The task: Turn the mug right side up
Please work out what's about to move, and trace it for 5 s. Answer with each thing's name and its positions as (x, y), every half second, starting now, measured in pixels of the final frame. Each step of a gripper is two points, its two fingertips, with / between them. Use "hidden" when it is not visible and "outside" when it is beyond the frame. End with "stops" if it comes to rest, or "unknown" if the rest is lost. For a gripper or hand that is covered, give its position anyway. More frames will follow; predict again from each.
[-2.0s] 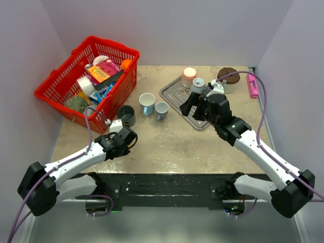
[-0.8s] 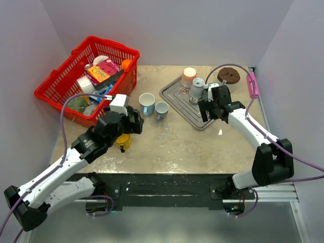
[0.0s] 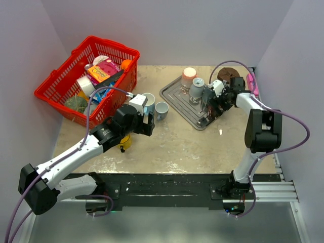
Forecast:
brown patterned mug: (210, 110) (210, 110) (210, 110) (210, 110) (210, 110) (207, 107) (202, 99) (192, 82) (186, 85) (182, 88) (182, 88)
robot's left gripper: (137, 119)/(154, 125) (137, 118)/(154, 124) (138, 119)/(155, 125) (138, 119)/(155, 126) (138, 119)/(155, 126) (139, 120)/(155, 126) (139, 120)/(155, 126) (147, 115)/(162, 122) (167, 99)/(176, 108) (175, 99)/(178, 104) (176, 100)/(177, 102)
robot's right gripper: (215, 112)/(226, 102) (213, 115)/(221, 105) (212, 120)/(217, 115) (214, 116)/(220, 111) (215, 114)/(219, 111) (214, 114)/(215, 113) (204, 106)/(205, 106) (190, 91)/(190, 91) (181, 96)/(181, 96) (177, 99)/(177, 98) (176, 99)/(176, 98)

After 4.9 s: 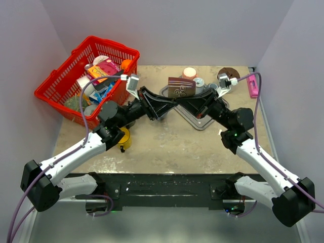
brown patterned mug: (182, 88) (180, 88) (171, 93) (155, 115) (145, 132) stops
robot's left gripper: (175, 100)/(177, 102) (176, 101)/(176, 101) (169, 101)/(170, 101) (151, 125)/(151, 125) (139, 140)/(140, 140) (138, 141)/(139, 142) (135, 141)/(141, 142) (131, 140)/(145, 141) (132, 124)/(149, 125) (135, 120)/(152, 123) (136, 119)/(153, 123)
robot's right gripper: (176, 99)/(177, 98) (177, 99)/(177, 98) (169, 109)/(176, 103) (178, 114)/(191, 111) (181, 121)/(191, 102) (194, 141)/(197, 109) (197, 146)/(200, 112) (191, 117)/(199, 91) (187, 91)/(205, 88) (208, 86)/(224, 79) (214, 102)/(224, 91)

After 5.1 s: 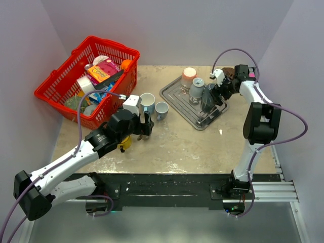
large dark gray-blue mug: (210, 95) (210, 95) (209, 94) (207, 94) (203, 99) (202, 100) (200, 100) (198, 101) (196, 102) (196, 103) (194, 104)
robot's right gripper: (213, 103)/(221, 92) (213, 102)/(220, 91) (215, 95)/(222, 83) (212, 98)/(217, 87) (210, 106)/(213, 95) (210, 102)/(214, 91) (208, 104)/(210, 94) (205, 107)/(206, 102) (204, 105)/(205, 101) (204, 103)/(204, 102) (203, 106)/(203, 105)

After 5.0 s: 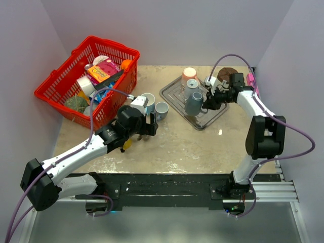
large dark gray-blue mug: (194, 104) (199, 89) (193, 85) (181, 78) (172, 78) (164, 79) (163, 81) (161, 94) (163, 119) (161, 129) (160, 132)
robot's left gripper: (141, 122)/(157, 126) (144, 120)/(160, 124) (154, 115)/(168, 119) (166, 103)/(175, 107) (162, 94)/(165, 98) (166, 95)/(166, 97) (166, 96)/(166, 96) (157, 107)/(159, 108) (156, 130)/(158, 131) (155, 139)/(158, 140) (153, 141)/(156, 142)
robot's right gripper: (203, 106)/(203, 105) (205, 95)/(207, 94) (197, 94)/(198, 94) (183, 88)/(184, 88) (176, 88)/(177, 88) (168, 91)/(169, 91) (166, 93)/(170, 90) (177, 100)/(193, 99) (195, 104)/(214, 109) (193, 105)/(212, 110) (193, 107)/(211, 111)

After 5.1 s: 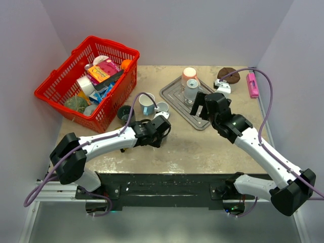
pale blue footed mug: (191, 89) (191, 89) (191, 89) (191, 89) (191, 89) (191, 90) (191, 91) (191, 91) (190, 89) (189, 91) (188, 97)
robot's left gripper: (153, 140)/(158, 142) (151, 133)/(166, 139) (147, 117)/(165, 121) (147, 116)/(164, 121) (148, 118)/(164, 123) (147, 118)/(164, 123) (148, 119)/(165, 123) stops
robot's right gripper: (193, 106)/(212, 111) (190, 98)/(209, 98) (195, 85)/(210, 75) (197, 97)/(207, 87) (194, 95)/(202, 85) (192, 97)/(199, 87) (194, 101)/(200, 94) (196, 96)/(202, 91) (197, 94)/(199, 91) (196, 93)/(197, 92) (194, 104)/(195, 104)

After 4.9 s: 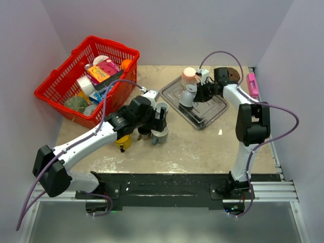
pale blue footed mug: (188, 96) (186, 91) (183, 79) (179, 77) (176, 76) (173, 77) (171, 78) (174, 81) (177, 91) (182, 119) (181, 131)
robot's left gripper: (149, 120)/(166, 125) (154, 117)/(170, 122) (163, 99)/(175, 106) (161, 91)/(170, 99) (169, 91)/(173, 96) (170, 90)/(173, 94) (170, 91)/(171, 92) (169, 94)/(170, 95) (174, 102)/(176, 103) (175, 130)/(177, 131) (174, 139)/(176, 140)
robot's right gripper: (195, 100)/(195, 100) (192, 97)/(193, 97) (182, 87)/(182, 87) (181, 87)/(181, 87) (179, 89)/(179, 88) (174, 89)/(174, 89) (171, 89)/(171, 89) (171, 94)/(173, 93) (192, 101)/(202, 106) (204, 106)/(217, 114) (203, 106)/(216, 114)

